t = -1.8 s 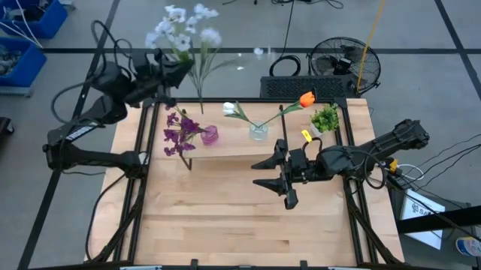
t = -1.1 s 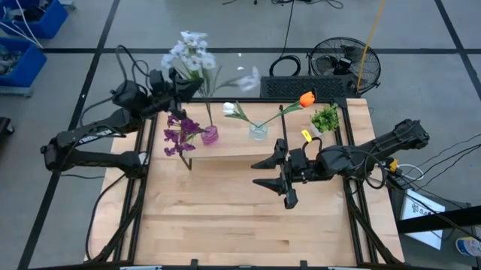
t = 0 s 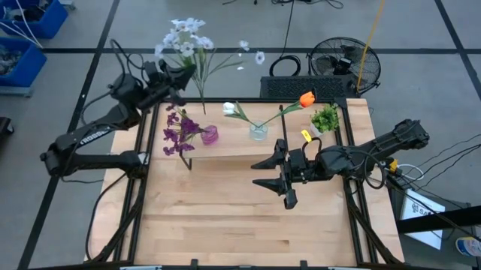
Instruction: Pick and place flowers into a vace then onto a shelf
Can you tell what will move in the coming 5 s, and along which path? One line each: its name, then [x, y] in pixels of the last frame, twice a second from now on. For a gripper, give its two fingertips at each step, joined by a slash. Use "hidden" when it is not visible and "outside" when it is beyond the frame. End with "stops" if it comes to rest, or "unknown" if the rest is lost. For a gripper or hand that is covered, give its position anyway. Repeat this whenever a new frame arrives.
white flower bunch: [199, 55] [207, 63] [209, 68] [211, 76] [213, 84] [213, 89] [211, 91] [210, 93] [179, 86] [188, 92] [192, 92]
robot's left gripper: [195, 66]/[195, 66] [205, 72]/[205, 72] [203, 78]/[203, 78] [206, 85]/[206, 85] [210, 93]/[210, 93] [212, 102]/[213, 103] [212, 100]/[213, 103] [203, 89]/[204, 97] [167, 82]/[166, 93] [198, 105]/[196, 113] [196, 101]/[193, 110]
robot's right gripper: [253, 180]/[251, 168] [253, 180]/[251, 168] [253, 180]/[251, 168] [253, 180]/[251, 168] [252, 180]/[251, 168] [253, 180]/[251, 168] [253, 181]/[251, 168] [255, 178]/[253, 166] [265, 174]/[263, 161] stops

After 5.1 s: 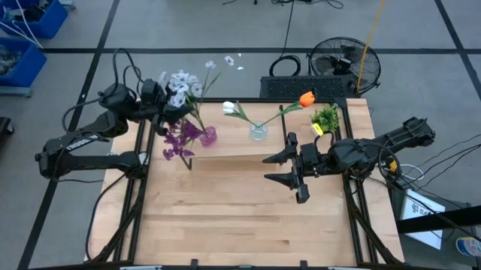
white flower bunch: [192, 92] [192, 91] [193, 91] [193, 91] [194, 93] [198, 100] [201, 103] stops
robot's left gripper: [196, 99]/[194, 108] [198, 100]/[195, 108] [199, 101]/[197, 109] [202, 107]/[200, 114] [202, 107]/[200, 115] [212, 119]/[209, 127] [208, 116]/[206, 124] [208, 114]/[205, 123] [196, 111]/[192, 121] [187, 106]/[185, 116] [180, 98]/[178, 109]
robot's right gripper: [264, 175]/[262, 162] [241, 151]/[242, 139] [225, 115]/[228, 102] [201, 104]/[204, 93] [199, 103]/[201, 93] [199, 110]/[200, 100] [199, 114]/[199, 105] [199, 110]/[199, 109] stops

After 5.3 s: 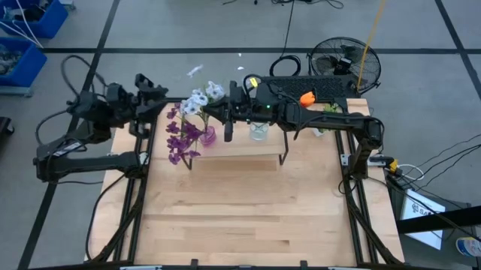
white flower bunch: [204, 101] [222, 96] [240, 90] [213, 127] [224, 149] [219, 150] stops
robot's left gripper: [168, 90]/[167, 102] [139, 90]/[138, 103] [113, 90]/[112, 104] [140, 89]/[139, 101] [147, 92]/[146, 104] [154, 99]/[151, 111] [153, 99]/[150, 110] [153, 99]/[150, 110] [153, 99]/[151, 110] [147, 116]/[140, 128] [176, 96]/[173, 111]
robot's right gripper: [201, 107]/[201, 107] [207, 104]/[208, 97] [244, 91]/[245, 83] [213, 110]/[213, 102] [220, 108]/[220, 108] [249, 148]/[248, 145] [241, 184]/[242, 174] [234, 173]/[236, 168] [228, 176]/[231, 170] [239, 180]/[239, 172] [257, 158]/[257, 149]

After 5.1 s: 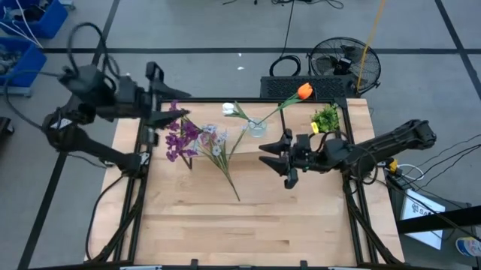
white flower bunch: [219, 150] [219, 150] [219, 150] [219, 150] [219, 150] [219, 150] [225, 154] [204, 133] [177, 105] [136, 61] [124, 37]
robot's left gripper: [189, 96]/[188, 112] [206, 152]/[210, 160] [212, 194]/[217, 208] [209, 208]/[218, 215] [214, 185]/[223, 186] [219, 169]/[229, 170] [226, 167]/[229, 168] [240, 184]/[240, 185] [226, 150]/[226, 150] [166, 70]/[166, 70] [155, 63]/[155, 63]
robot's right gripper: [259, 157]/[258, 148] [259, 159]/[259, 149] [258, 161]/[259, 151] [259, 161]/[259, 151] [259, 164]/[258, 155] [259, 164]/[258, 155] [259, 164]/[258, 155] [258, 165]/[258, 156] [259, 168]/[259, 159] stops

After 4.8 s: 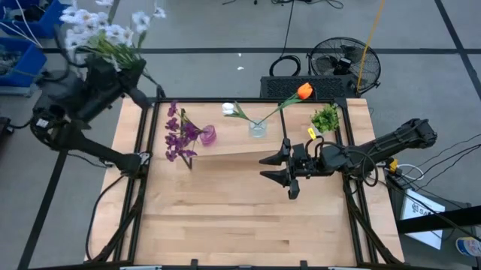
white flower bunch: [112, 38] [143, 35] [168, 48] [190, 60] [197, 68] [203, 76] [210, 82] [215, 84] [191, 79] [200, 73] [226, 77]
robot's left gripper: [149, 61]/[149, 61] [163, 60]/[163, 60] [193, 75]/[193, 75] [204, 89]/[204, 89] [207, 95]/[207, 95] [207, 98]/[207, 99] [209, 94]/[209, 99] [207, 84]/[208, 90] [187, 75]/[189, 81] [191, 90]/[192, 95] [202, 100]/[202, 101]

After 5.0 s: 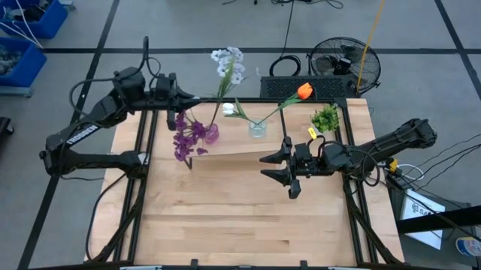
white flower bunch: [226, 77] [217, 77] [216, 80] stops
robot's left gripper: [202, 100]/[202, 101] [196, 94]/[196, 97] [195, 96]/[195, 105] [177, 90]/[175, 101] [148, 103]/[144, 115] [146, 129]/[142, 140] [167, 138]/[162, 149] [172, 143]/[167, 153] stops
robot's right gripper: [260, 170]/[259, 160] [260, 170]/[259, 160] [260, 170]/[259, 160] [260, 170]/[259, 160] [282, 163]/[281, 152] [302, 156]/[301, 146] [305, 159]/[303, 149] [311, 159]/[308, 151] [311, 161]/[308, 154] stops

